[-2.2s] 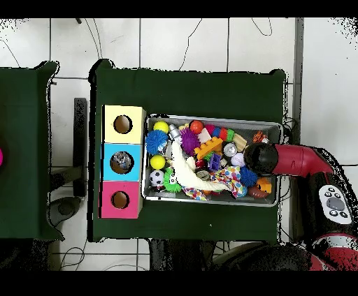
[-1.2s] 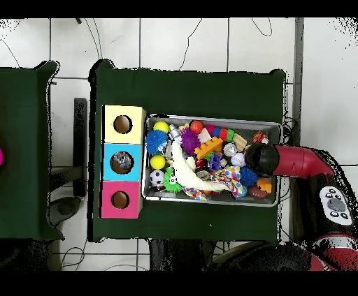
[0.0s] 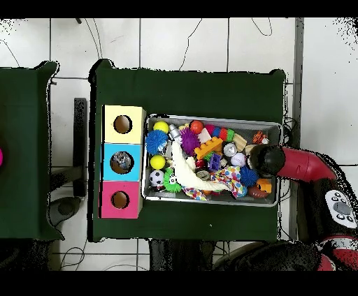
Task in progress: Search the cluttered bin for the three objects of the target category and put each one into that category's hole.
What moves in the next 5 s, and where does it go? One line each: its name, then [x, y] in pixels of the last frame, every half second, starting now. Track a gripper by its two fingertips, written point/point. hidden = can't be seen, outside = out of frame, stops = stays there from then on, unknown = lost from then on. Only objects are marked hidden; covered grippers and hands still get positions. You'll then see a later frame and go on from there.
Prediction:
gripper: [253, 161]/[262, 157] [252, 161]/[262, 157] [254, 155]/[263, 151] [255, 151]/[262, 148] [256, 148]/[260, 147] [256, 148]/[260, 147] [256, 149]/[261, 147] [261, 150]/[264, 148] [271, 147]/[271, 147] [274, 147]/[274, 147] [273, 149]/[273, 149]

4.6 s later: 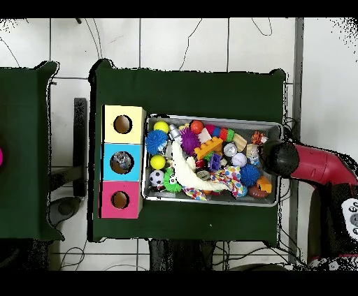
gripper: [274, 146]/[274, 146] [272, 151]/[272, 151] [266, 157]/[266, 157] [266, 157]/[266, 157] [266, 155]/[266, 155] [274, 147]/[274, 147] [277, 143]/[277, 143] [272, 147]/[272, 147] [267, 142]/[267, 142] [261, 136]/[261, 136] [257, 137]/[257, 137]

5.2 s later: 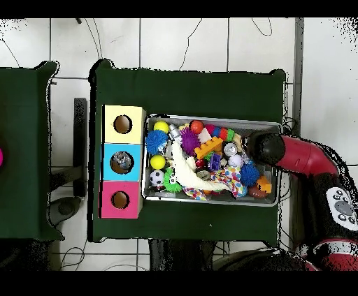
gripper: [254, 139]/[257, 138] [247, 144]/[257, 141] [245, 147]/[256, 144] [245, 145]/[256, 142] [246, 147]/[256, 144] [245, 151]/[255, 148] [244, 151]/[255, 148] [244, 151]/[254, 149] [242, 151]/[252, 148] [241, 151]/[251, 149] [243, 153]/[253, 151]

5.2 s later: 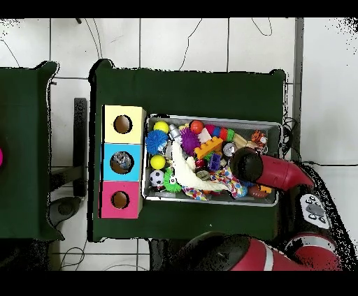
gripper: [244, 155]/[254, 152] [247, 157]/[258, 154] [252, 159]/[263, 157] [257, 152]/[268, 151] [257, 150]/[267, 149] [256, 150]/[267, 149] [251, 144]/[262, 144] [249, 142]/[259, 142] [240, 136]/[250, 136] [235, 132]/[245, 132] [229, 133]/[239, 132]

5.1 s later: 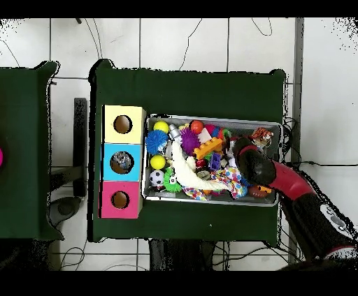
clear and blue plastic wrapper: hidden [256, 150] [255, 150] [255, 151] [255, 151] [255, 151] [255, 151] [255, 151] [254, 151] [253, 149] [249, 142]
gripper: [228, 134]/[238, 132] [232, 138]/[242, 135] [244, 148]/[254, 145] [258, 159]/[268, 157] [257, 165]/[267, 163] [256, 164]/[266, 164] [255, 164]/[265, 164] [255, 164]/[265, 163] [255, 163]/[265, 162] [255, 162]/[265, 160] [254, 150]/[264, 148]

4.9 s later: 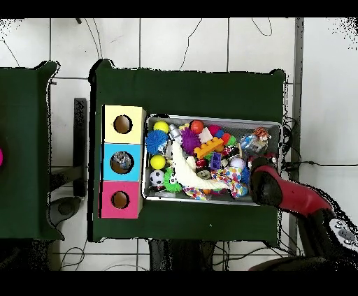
clear and blue plastic wrapper: [250, 143] [245, 136] [244, 135] [248, 136] [253, 135] [254, 135] [254, 135] [253, 135] [253, 135] [253, 137] [251, 146]
gripper: [255, 154]/[265, 152] [243, 138]/[253, 134] [241, 136]/[251, 132] [251, 139]/[261, 135] [257, 138]/[267, 135] [257, 137]/[268, 135] [257, 137]/[267, 135] [258, 136]/[264, 135] [260, 135]/[260, 135] [260, 135]/[260, 135] [254, 150]/[254, 150]

